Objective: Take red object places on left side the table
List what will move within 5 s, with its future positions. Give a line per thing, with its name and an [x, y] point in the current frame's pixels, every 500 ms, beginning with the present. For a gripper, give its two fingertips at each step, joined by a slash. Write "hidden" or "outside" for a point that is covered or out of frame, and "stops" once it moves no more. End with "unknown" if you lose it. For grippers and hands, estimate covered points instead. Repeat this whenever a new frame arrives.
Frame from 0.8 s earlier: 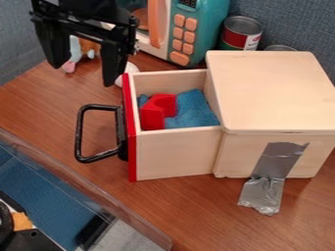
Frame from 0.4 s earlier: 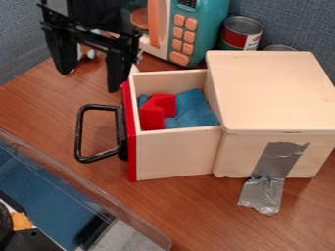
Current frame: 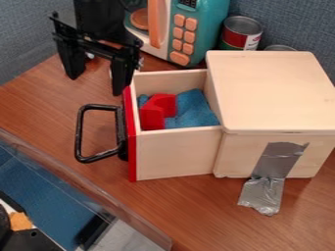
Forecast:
red arch block: [157, 112] [157, 112] [157, 112] [157, 112] [156, 111] [153, 109] [149, 83] [132, 56] [65, 45] [33, 61] [26, 89]
wooden drawer with red front: [166, 125] [166, 125] [166, 125] [166, 125] [165, 124] [161, 122] stops
black robot gripper: [74, 79]/[117, 95] [99, 86]/[141, 101] [128, 85]/[168, 100] [139, 89]/[175, 104] [141, 100]/[176, 111] [139, 106]/[167, 117] [133, 79]/[160, 87] [114, 49]/[141, 55] [46, 40]/[74, 47] [16, 56]/[41, 63] [12, 84]/[33, 90]

